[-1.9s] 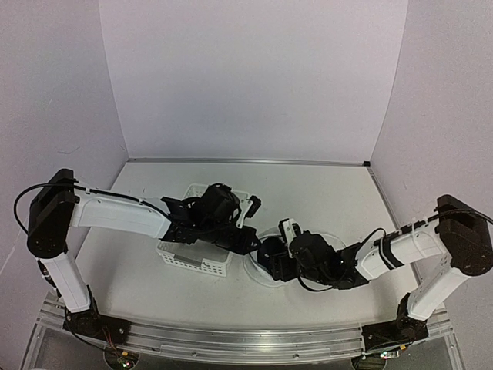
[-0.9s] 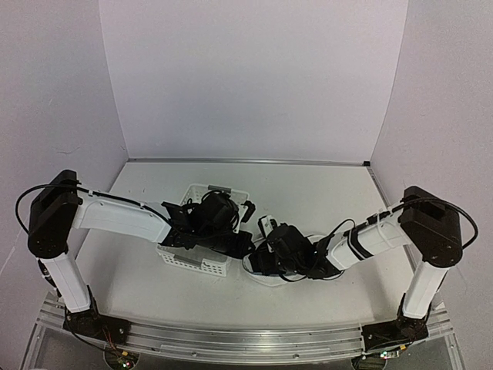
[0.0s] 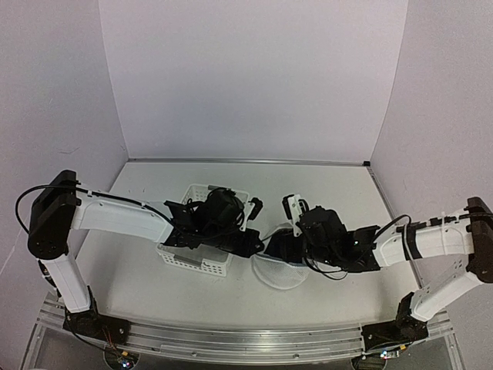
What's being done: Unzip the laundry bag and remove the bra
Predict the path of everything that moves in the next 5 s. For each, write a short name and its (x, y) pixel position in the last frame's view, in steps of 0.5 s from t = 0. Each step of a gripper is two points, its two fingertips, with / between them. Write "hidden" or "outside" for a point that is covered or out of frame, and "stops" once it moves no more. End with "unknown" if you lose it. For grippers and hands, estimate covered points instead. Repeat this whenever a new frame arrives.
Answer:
white mesh laundry bag: (285, 257) (286, 260) (287, 262) (287, 253) (290, 253) (299, 268) (303, 275) (304, 277) (303, 279) stops
navy lace bra: (283, 247) (283, 251) (282, 254) (286, 250) (290, 251) (291, 254) (304, 236) (306, 206) (288, 182) (256, 177) (231, 188)
robot's left gripper: (260, 247)/(261, 247) (266, 246)/(267, 246) (259, 250)/(260, 250) (259, 253)/(259, 253) (258, 247)/(258, 248) (264, 240)/(265, 240) (266, 245)/(267, 245) (270, 250)/(270, 250) (263, 254)/(272, 257) (237, 239)/(249, 244) (193, 209)/(207, 217)
robot's right gripper: (275, 237)/(277, 236) (285, 234)/(287, 234) (283, 242)/(285, 242) (284, 226)/(286, 226) (290, 235)/(292, 234) (287, 242)/(289, 241) (305, 213)/(306, 213) (314, 171)/(316, 171) (289, 154)/(292, 154) (255, 149)/(257, 149) (221, 168)/(224, 167)

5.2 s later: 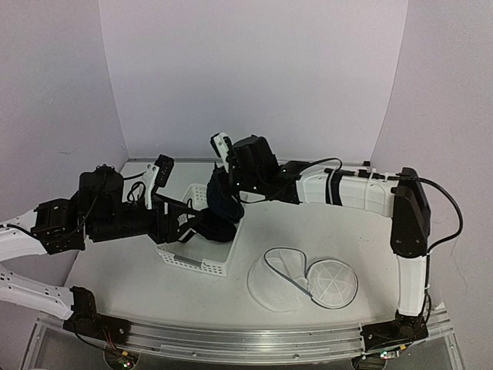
navy lace bra: (225, 196) (220, 216) stops
robot's left gripper: (186, 207)/(201, 216) (180, 206)/(195, 214) (184, 209)/(201, 218) (186, 207)/(204, 216) (178, 195)/(201, 201) (141, 181)/(169, 176) (120, 187)/(145, 174) stops
robot's right gripper: (216, 176)/(218, 175) (213, 205)/(215, 203) (206, 211)/(218, 202) (209, 180)/(232, 169) (255, 170)/(284, 164) (321, 176)/(347, 180) (347, 203)/(371, 211) (348, 251)/(367, 260) (348, 267)/(364, 276) (348, 272)/(360, 280) (350, 274)/(350, 274)

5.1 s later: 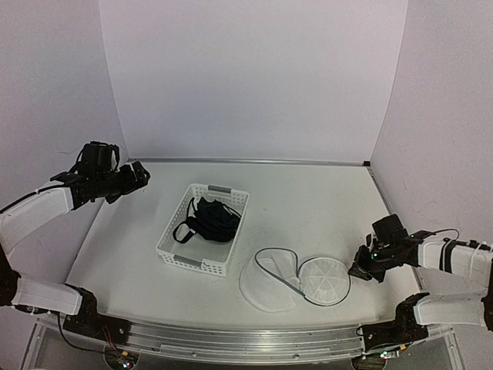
white mesh laundry bag: (293, 280) (295, 278) (292, 269) (283, 270) (273, 278) (266, 287) (267, 288) (271, 283) stops
robot's right gripper: (350, 272)/(350, 272) (352, 257)/(352, 257) (346, 228)/(346, 228) (310, 231)/(310, 231) (271, 250)/(272, 250) (252, 283)/(253, 283) (255, 312)/(255, 312) (252, 294)/(260, 289) (266, 254)/(282, 248) (322, 203)/(354, 202) (357, 207)/(384, 215)

